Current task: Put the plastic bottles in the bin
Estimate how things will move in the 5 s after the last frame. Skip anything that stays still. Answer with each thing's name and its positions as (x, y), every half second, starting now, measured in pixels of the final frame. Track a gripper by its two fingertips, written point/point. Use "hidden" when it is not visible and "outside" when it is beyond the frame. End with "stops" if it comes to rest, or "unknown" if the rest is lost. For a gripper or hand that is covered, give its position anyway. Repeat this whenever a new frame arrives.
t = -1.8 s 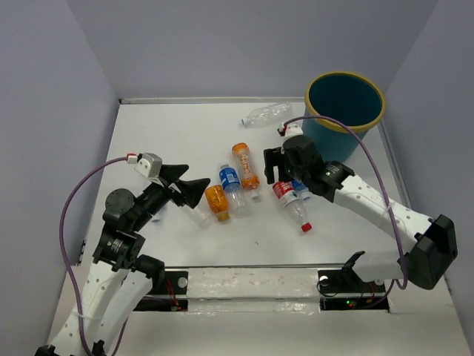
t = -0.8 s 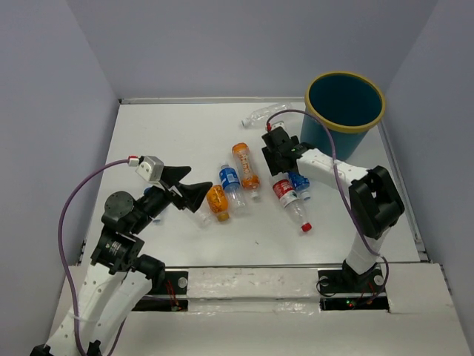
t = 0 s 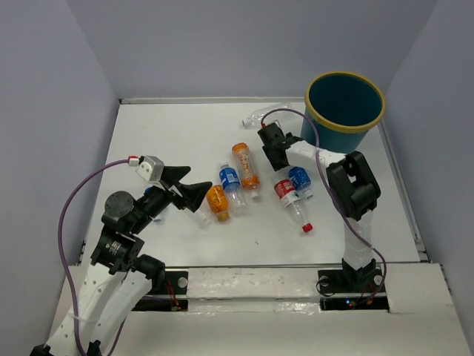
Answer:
blue-label bottle: (295, 171) (291, 151) (344, 82) (345, 94) hidden hidden hidden hidden hidden hidden hidden
red-label bottle with red cap: (293, 202) (291, 202) (291, 202) (291, 202) (291, 202) (291, 201) (299, 140) hidden (335, 125) (331, 122) (330, 122)
robot's left gripper: (191, 167)/(212, 181) (191, 167)/(211, 180) (190, 167)/(211, 180) (188, 169)/(211, 176) (188, 169)/(210, 175) (187, 169)/(209, 173) (188, 170)/(210, 174) (187, 169)/(209, 173) (200, 167)/(221, 169) (227, 150)/(250, 149) (230, 150)/(251, 149)
robot's right gripper: (285, 164)/(299, 156) (284, 135)/(295, 130) (348, 28)/(367, 31) (344, 59)/(373, 62) (265, 157)/(287, 149) (272, 191)/(291, 184) (281, 140)/(296, 136) (363, 27)/(383, 31) (339, 60)/(369, 63) (304, 133)/(327, 130) (296, 162)/(315, 156)

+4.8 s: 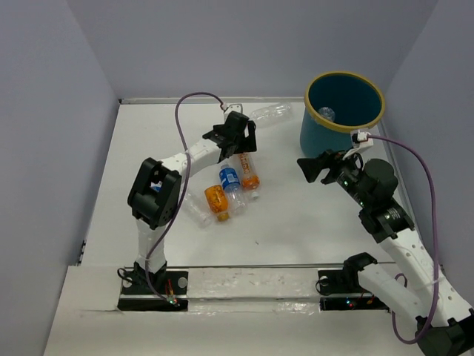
red-label bottle with red cap: (330, 122) (330, 122) (330, 122) (330, 122) (330, 122) (330, 122) (328, 120) (321, 114) stops
tall orange-label bottle: (246, 170) (246, 168) (248, 153) (267, 98) (303, 64) (325, 77) (334, 93) (351, 124) stops
robot's left gripper: (230, 147)/(252, 146) (231, 155)/(251, 154) (239, 147)/(252, 145) (249, 68)/(264, 65) (288, 30)/(305, 27) (310, 48)/(326, 46) (314, 59)/(340, 64) (289, 61)/(314, 70) (237, 70)/(258, 78) (250, 98)/(268, 107) (252, 111)/(269, 117)
robot's right gripper: (298, 159)/(317, 154) (295, 164)/(313, 159) (297, 168)/(315, 162) (296, 187)/(310, 184) (287, 208)/(293, 208) (281, 213)/(287, 212) (283, 211)/(289, 209) (284, 209)/(290, 207) (285, 205)/(296, 202) (282, 207)/(294, 203) (279, 210)/(291, 206)

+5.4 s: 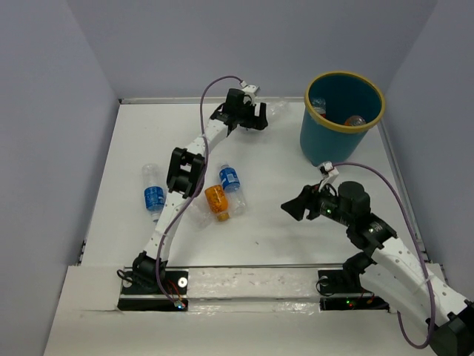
clear unlabeled bottle: (265, 116) (257, 118) (249, 116) (262, 131) (257, 151) (271, 135) (351, 71) (352, 99) hidden (335, 124) (335, 124)
robot's left gripper: (251, 120)/(268, 124) (250, 128)/(259, 129) (241, 137)/(248, 137) (249, 161)/(255, 163) (242, 184)/(248, 187) (236, 188)/(250, 201) (189, 174)/(211, 185) (177, 173)/(202, 180) (163, 169)/(189, 171) stops
robot's right gripper: (280, 206)/(292, 201) (284, 202)/(295, 197) (282, 191)/(295, 187) (271, 152)/(285, 151) (255, 152)/(266, 152) (255, 145)/(262, 145) (343, 49)/(362, 53) (350, 74)/(380, 77) (283, 92)/(306, 89) (223, 175)/(242, 168) (225, 183)/(241, 177)

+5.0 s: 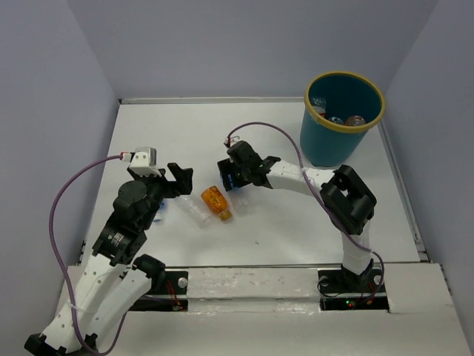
blue-label bottle: (234, 188) (240, 166) (333, 65) (356, 100) (342, 108) (340, 107) (341, 108) (341, 108) hidden (341, 108) (341, 108)
short orange bottle: (216, 202) (216, 202) (216, 202) (216, 202) (216, 202) (216, 202) (218, 202) (236, 172) (326, 98) (336, 115) (337, 116)
clear unlabeled bottle: (191, 205) (191, 205) (191, 205) (191, 205) (191, 205) (191, 205) (191, 205) (191, 205) (192, 204) (195, 202) (210, 185)
robot's left gripper: (165, 169)/(191, 168) (166, 168)/(191, 168) (166, 168)/(192, 168) (164, 168)/(190, 168) (165, 170)/(190, 167) (168, 184)/(191, 175) (172, 199)/(193, 187) (174, 202)/(194, 188) (179, 199)/(195, 187) (184, 195)/(197, 185) (200, 185)/(214, 178)
robot's right gripper: (225, 183)/(241, 177) (232, 169)/(243, 165) (326, 59)/(342, 60) (351, 84)/(378, 90) (265, 119)/(285, 113) (208, 196)/(223, 185) (209, 201)/(218, 195) (228, 167)/(239, 160) (336, 73)/(355, 74) (333, 85)/(361, 89) (251, 147)/(267, 140)

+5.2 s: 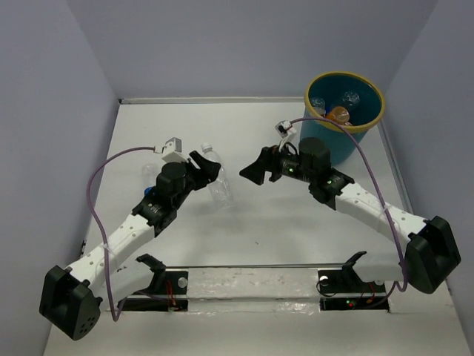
clear unlabeled bottle: (217, 177) (224, 169) (252, 144) (338, 75) (352, 91) (345, 95) stops
blue-label bottle: (153, 192) (153, 192) (153, 192) (153, 192) (153, 192) (153, 192) (153, 192) (165, 184) (202, 184) (239, 185) (291, 121)
robot's left gripper: (206, 170)/(219, 164) (217, 166)/(230, 163) (207, 162)/(226, 158) (163, 166)/(189, 162) (160, 174)/(187, 169) (151, 186)/(176, 177) (139, 200)/(161, 188) (162, 196)/(178, 189) (217, 182)/(231, 184) (241, 197)/(253, 204) (221, 170)/(242, 181)
robot's right gripper: (239, 172)/(253, 165) (222, 190)/(233, 182) (230, 167)/(236, 164) (346, 69)/(358, 72) (341, 92)/(362, 99) (319, 102)/(340, 107) (280, 139)/(298, 138) (261, 153)/(275, 151) (238, 166)/(250, 165) (230, 166)/(237, 164) (291, 75)/(306, 76)

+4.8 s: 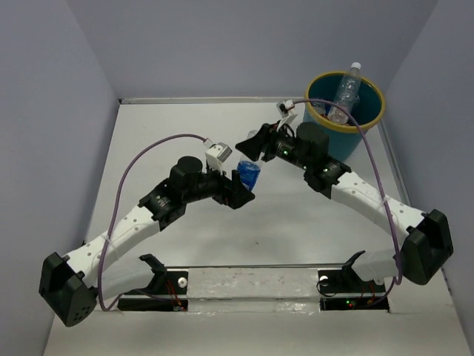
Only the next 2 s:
clear unlabeled bottle: (345, 95) (345, 95) (355, 99) stops
blue-label bottle: (250, 166) (340, 68) (331, 92) stops
robot's left gripper: (237, 185)/(254, 195) (205, 169)/(228, 178) (198, 168)/(223, 176) (188, 166)/(214, 170) (176, 157)/(202, 162)
robot's right gripper: (238, 142)/(248, 139) (339, 41)/(358, 46) (327, 73)/(349, 74) (331, 66)/(361, 69) (313, 131)/(335, 126)

